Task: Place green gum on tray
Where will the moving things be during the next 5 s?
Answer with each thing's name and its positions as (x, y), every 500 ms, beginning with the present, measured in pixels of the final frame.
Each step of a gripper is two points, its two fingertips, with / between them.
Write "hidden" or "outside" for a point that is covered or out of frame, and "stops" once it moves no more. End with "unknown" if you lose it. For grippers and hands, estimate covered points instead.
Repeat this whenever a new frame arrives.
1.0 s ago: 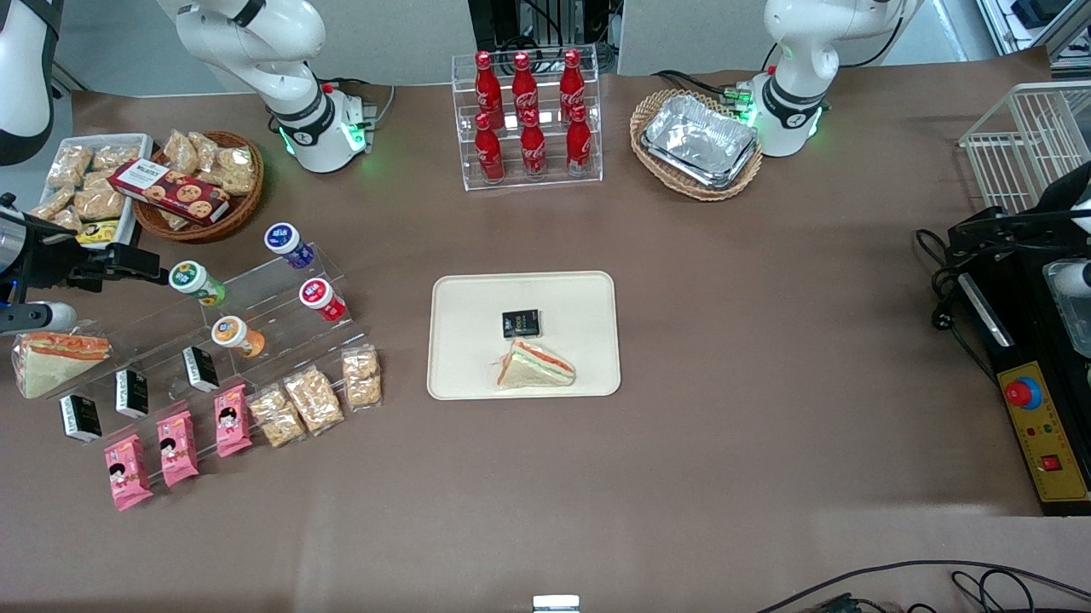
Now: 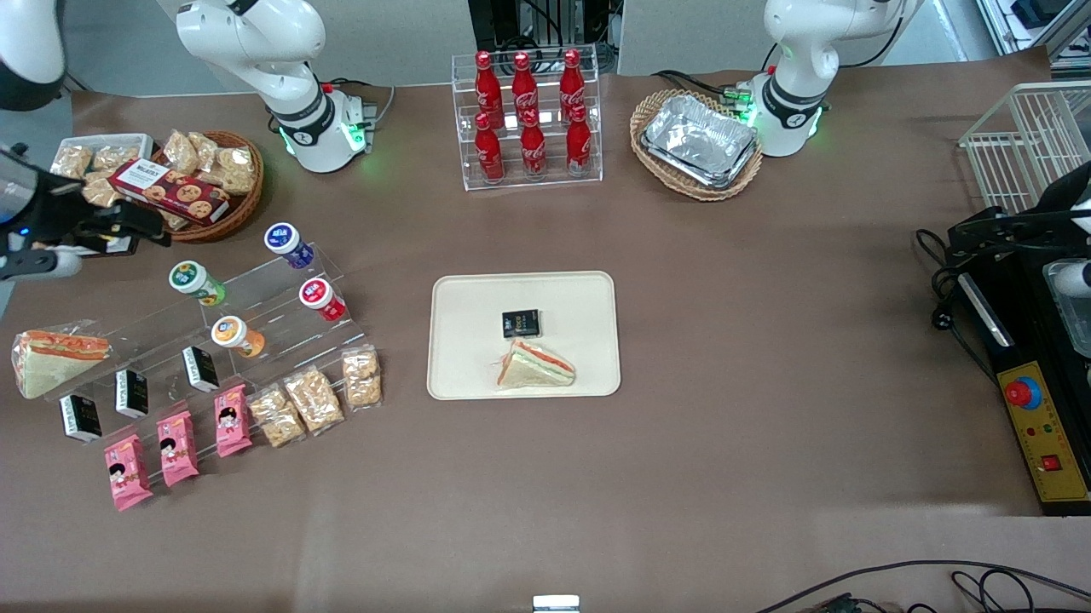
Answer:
green gum bottle: (198, 283) (198, 283) (198, 283) (198, 283) (201, 283) (193, 270) (287, 259) (419, 296) (462, 308) stops
black robot gripper: (170, 235)/(164, 220) (183, 245)/(181, 231) (196, 256)/(199, 242) (193, 270)/(215, 258) (191, 278)/(218, 267) (183, 264)/(204, 253) (282, 258)/(299, 243) (418, 301)/(435, 282) (457, 315)/(474, 298) (454, 317)/(476, 298) (403, 306)/(426, 287)

